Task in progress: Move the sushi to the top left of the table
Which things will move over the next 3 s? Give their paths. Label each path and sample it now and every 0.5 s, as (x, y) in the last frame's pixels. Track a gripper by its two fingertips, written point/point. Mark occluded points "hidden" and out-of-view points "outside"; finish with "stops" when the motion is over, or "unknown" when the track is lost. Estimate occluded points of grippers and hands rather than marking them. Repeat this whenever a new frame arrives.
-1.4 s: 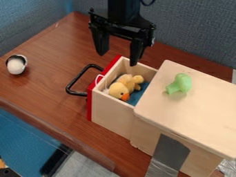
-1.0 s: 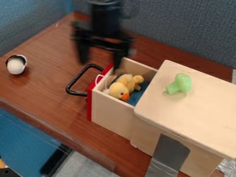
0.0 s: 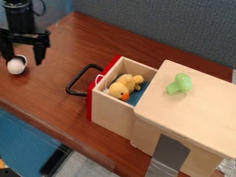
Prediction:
black and white toy sushi: (17, 65) (17, 65) (16, 64) (19, 62) (30, 45) (71, 35) (94, 38)
black robot gripper: (9, 62)/(38, 65) (3, 60)/(31, 64) (0, 59)/(26, 65) (7, 60)/(29, 65) (21, 45)/(39, 51) (62, 34)/(80, 39) (87, 37)/(103, 41)

